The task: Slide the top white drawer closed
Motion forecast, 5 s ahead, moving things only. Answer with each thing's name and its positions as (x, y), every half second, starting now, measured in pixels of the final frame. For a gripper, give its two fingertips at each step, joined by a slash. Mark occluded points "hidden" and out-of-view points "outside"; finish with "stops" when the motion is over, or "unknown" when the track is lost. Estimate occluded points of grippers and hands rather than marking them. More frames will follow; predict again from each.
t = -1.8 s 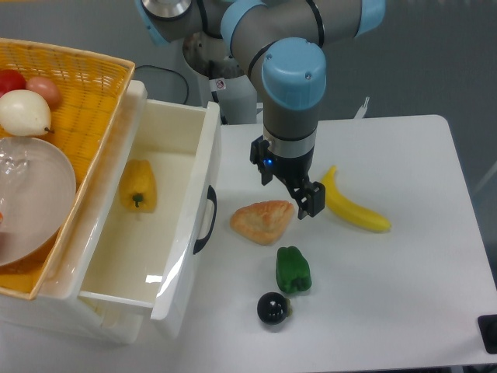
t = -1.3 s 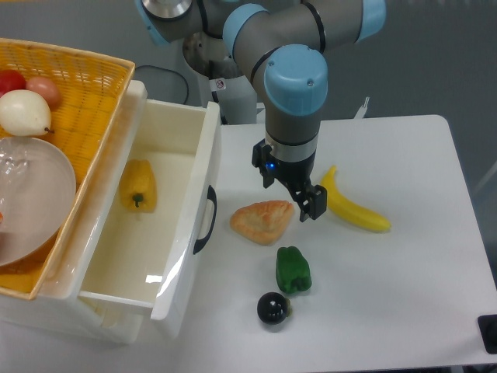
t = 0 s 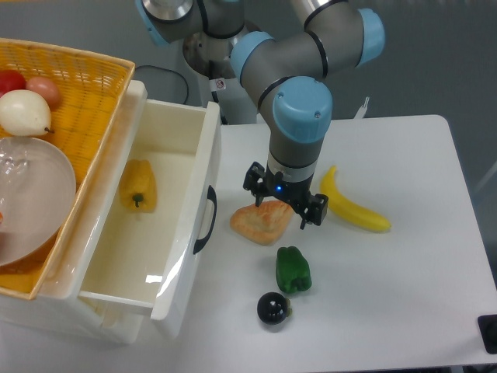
gripper: (302, 224)/(261, 203) (296, 230)/(251, 218) (296, 232)/(251, 222) (301, 242)/(255, 234) (288, 250)/(243, 240) (288, 251)/(242, 242) (285, 251)/(240, 242) (285, 255)/(241, 245) (284, 254)/(240, 245) (275, 255)/(231, 244) (271, 255)/(227, 244)

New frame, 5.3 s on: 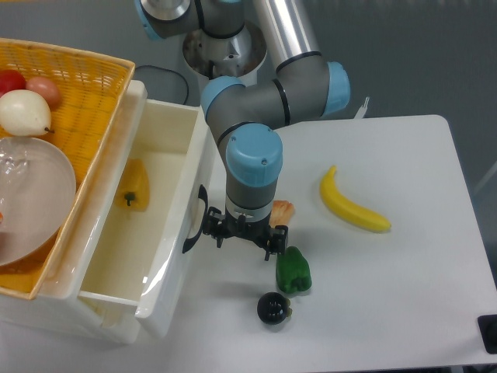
white drawer with black handle: (144, 211) (135, 210) (123, 208) (109, 205) (100, 204) (95, 203) stops
gripper: (265, 256)/(222, 244) (257, 255)/(214, 242) (242, 251)/(199, 237) (227, 251)/(185, 236) (222, 251)/(180, 235) (216, 251)/(174, 234) (214, 251)/(172, 234) (215, 251)/(173, 235) (241, 257)/(197, 240) (284, 246)/(241, 226) (338, 205)/(303, 177)

